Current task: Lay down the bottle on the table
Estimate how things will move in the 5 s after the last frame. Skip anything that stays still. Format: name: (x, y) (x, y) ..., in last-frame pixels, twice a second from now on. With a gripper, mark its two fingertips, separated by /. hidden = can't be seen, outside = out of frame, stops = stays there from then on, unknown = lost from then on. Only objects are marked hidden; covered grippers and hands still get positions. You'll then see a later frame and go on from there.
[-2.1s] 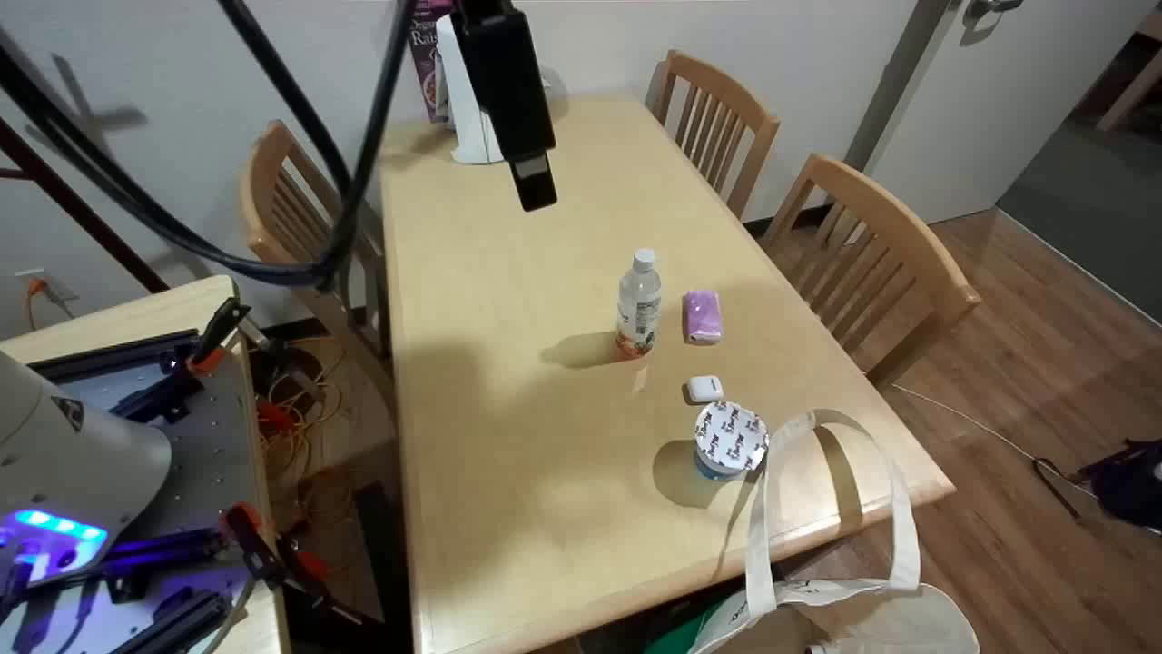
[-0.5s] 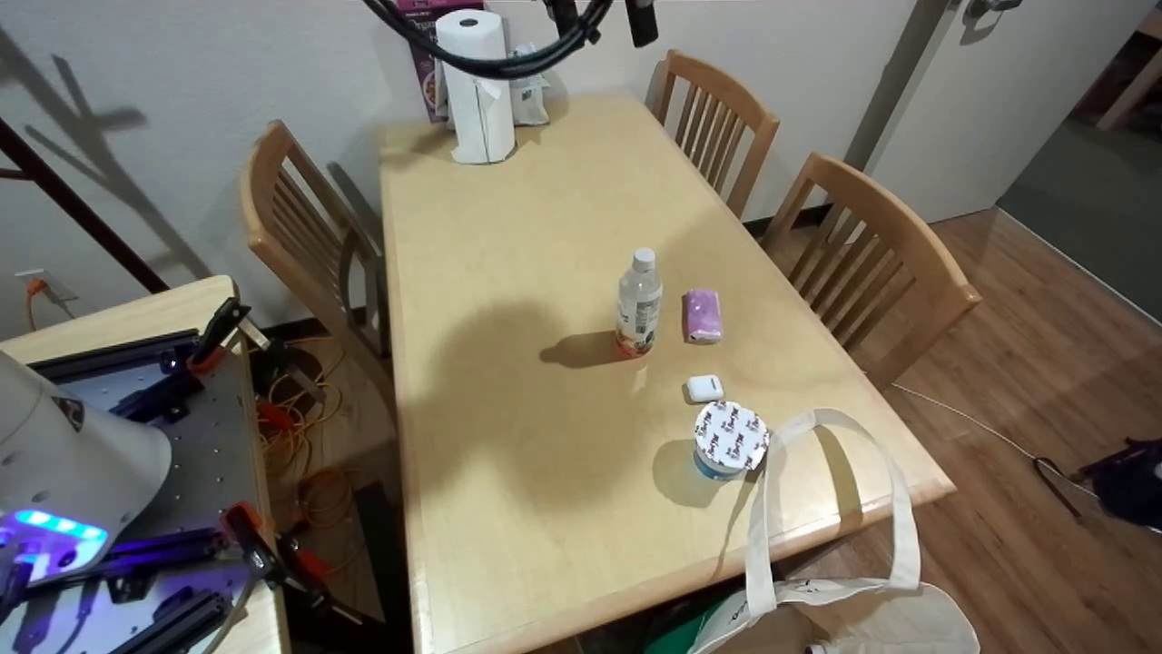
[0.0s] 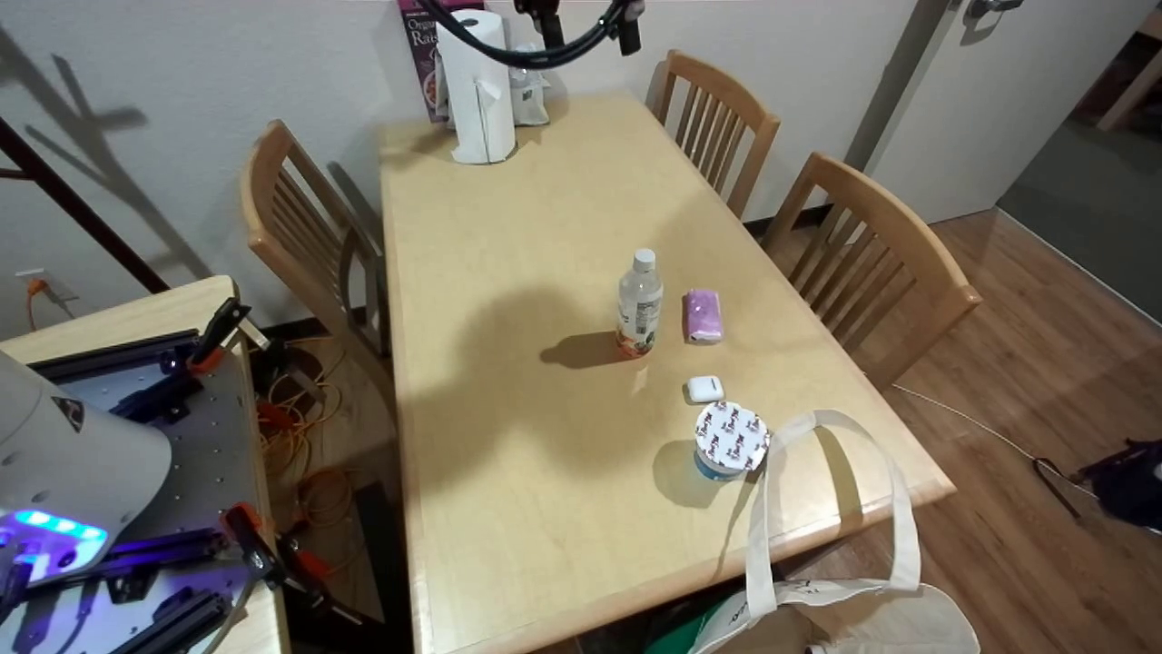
gripper: (630, 54)/(563, 61) (675, 126)/(609, 123) (717, 134)/(648, 130) (697, 136)/(633, 125) (651, 160)/(596, 138) (635, 168)/(595, 138) (656, 146)/(625, 113) (718, 211)/(694, 176) (699, 254)/(673, 221) (688, 247)/(657, 218) (668, 243)/(633, 213)

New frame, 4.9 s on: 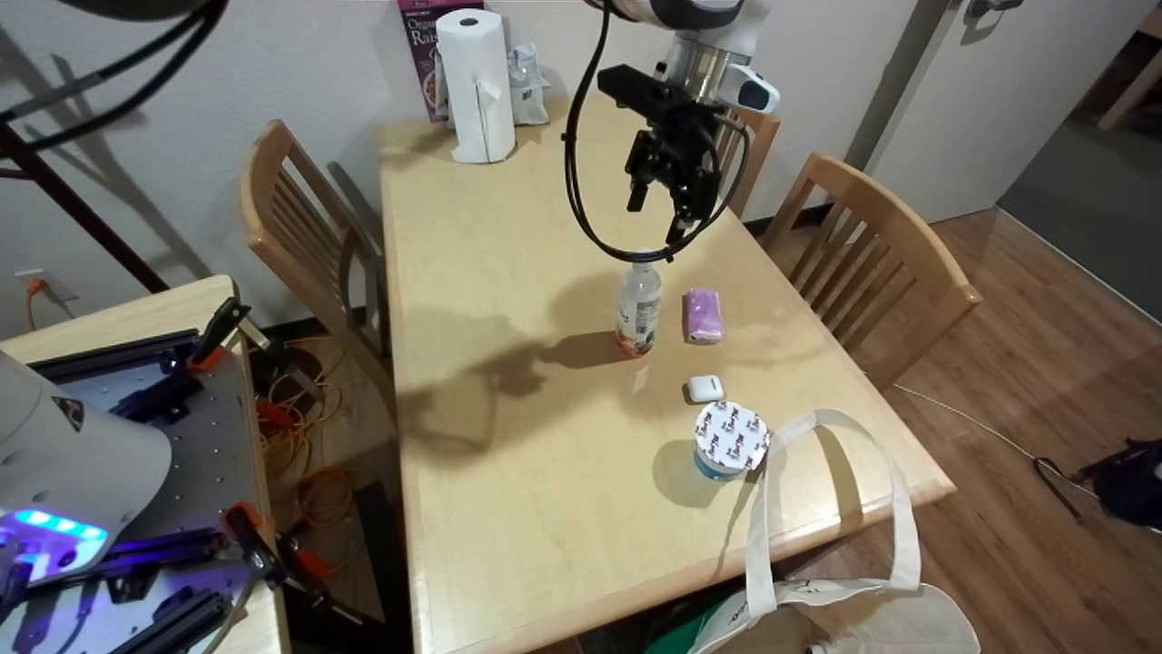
gripper: (671, 243)/(636, 214) (668, 240)/(631, 211) (675, 255)/(640, 225) (674, 273)/(641, 242) (662, 273)/(644, 255) (652, 266)/(650, 265) (659, 267)/(646, 254) (670, 262)/(641, 234) (665, 273)/(632, 240) (649, 270)/(628, 245) (632, 279)/(621, 264)

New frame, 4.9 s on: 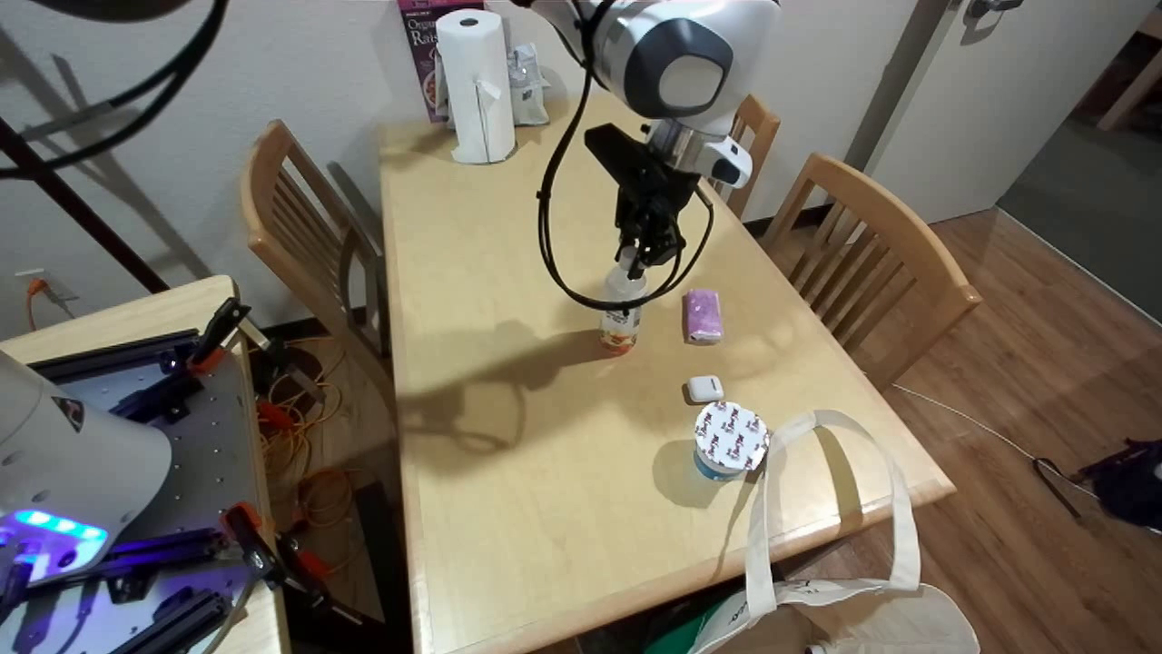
clear plastic drink bottle: (621, 307) (630, 310) (688, 329) (707, 350) (726, 334) (699, 261) (668, 216) (631, 247) (627, 264) (665, 278) (692, 288)
purple tissue pack: (703, 316) (703, 316) hidden (703, 316) (703, 316) (703, 316) (703, 316) (703, 316) (704, 316) (714, 319) (728, 323)
gripper: (633, 278)/(622, 263) (639, 285)/(630, 269) (696, 311)/(690, 291) (716, 335)/(712, 313) (726, 325)/(725, 301) (687, 263)/(686, 239) (650, 223)/(646, 202) (619, 251)/(608, 233) (618, 281)/(600, 269) (670, 308)/(649, 300) (714, 329)/(692, 329)

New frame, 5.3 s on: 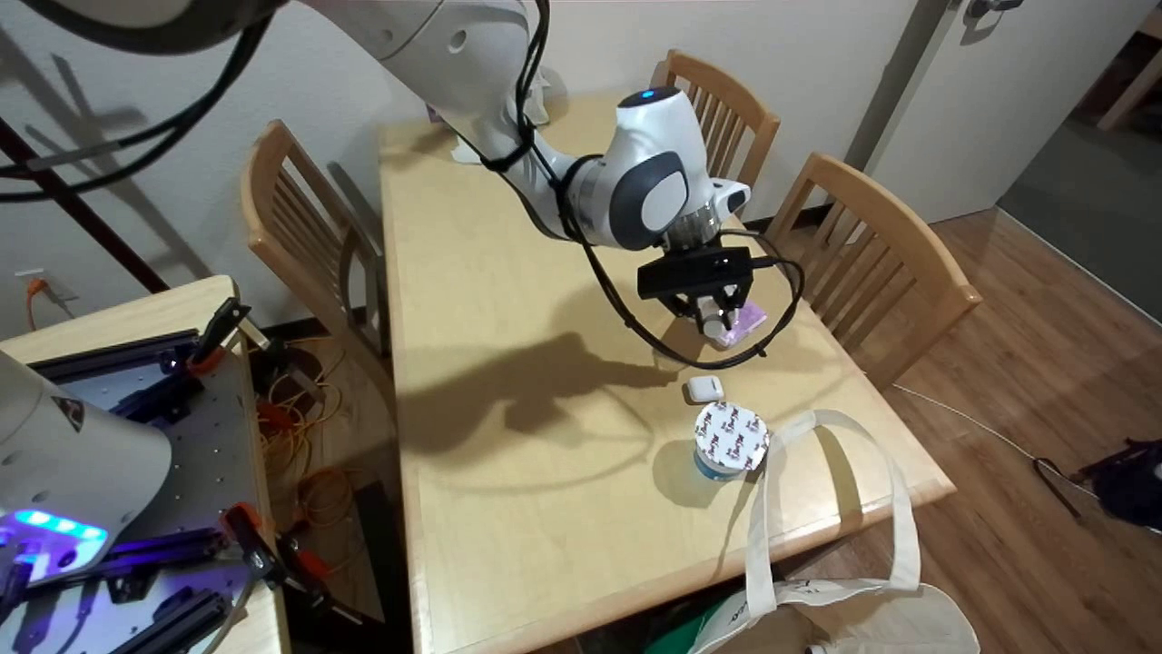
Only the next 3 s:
clear plastic drink bottle: (701, 292) (696, 285) (688, 280) (658, 297) (661, 312) (666, 313) (656, 313)
gripper: (727, 327)/(705, 330) (725, 322)/(703, 324) (696, 315)/(675, 317) (677, 335)/(656, 340) (677, 356)/(656, 361) (705, 352)/(685, 358) (677, 347)/(658, 354)

